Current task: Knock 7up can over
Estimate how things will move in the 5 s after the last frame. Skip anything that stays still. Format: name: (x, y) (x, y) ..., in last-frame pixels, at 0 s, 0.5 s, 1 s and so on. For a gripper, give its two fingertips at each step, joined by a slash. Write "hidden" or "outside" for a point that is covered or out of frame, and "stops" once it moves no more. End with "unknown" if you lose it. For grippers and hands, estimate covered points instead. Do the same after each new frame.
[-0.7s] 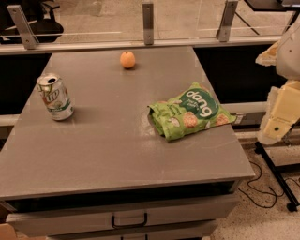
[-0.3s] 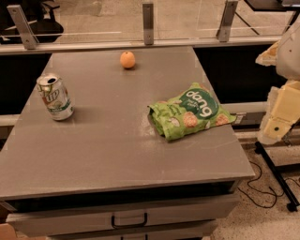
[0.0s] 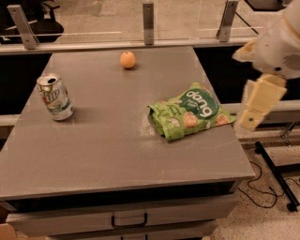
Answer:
silver 7up can: (55, 97) (55, 97) (55, 97) (55, 97) (55, 97) (55, 97) (55, 97) (55, 97) (55, 96) (59, 91) (71, 78)
robot gripper with yellow fingers: (241, 130)/(235, 56) (176, 106)/(168, 36) (155, 98)/(146, 29) (146, 98)/(139, 31) (118, 100)/(115, 38) (92, 102)/(92, 45) (71, 109)/(71, 53) (57, 116)/(57, 64) (50, 114)/(53, 75) (53, 104)/(59, 78) (66, 90)/(71, 66)

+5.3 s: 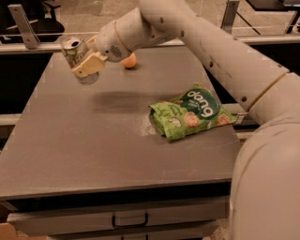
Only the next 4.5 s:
silver 7up can: (80, 61) (90, 56) (97, 65) (95, 78) (90, 89) (86, 99) (81, 109) stops
robot gripper with yellow fingers: (76, 73)/(81, 50) (89, 70)/(89, 48) (99, 79)/(95, 55) (100, 91)/(94, 67) (96, 100)/(90, 76) (97, 107)/(86, 80) (99, 114)/(82, 83) (106, 108)/(91, 62) (117, 100)/(110, 49) (129, 97)/(132, 41)

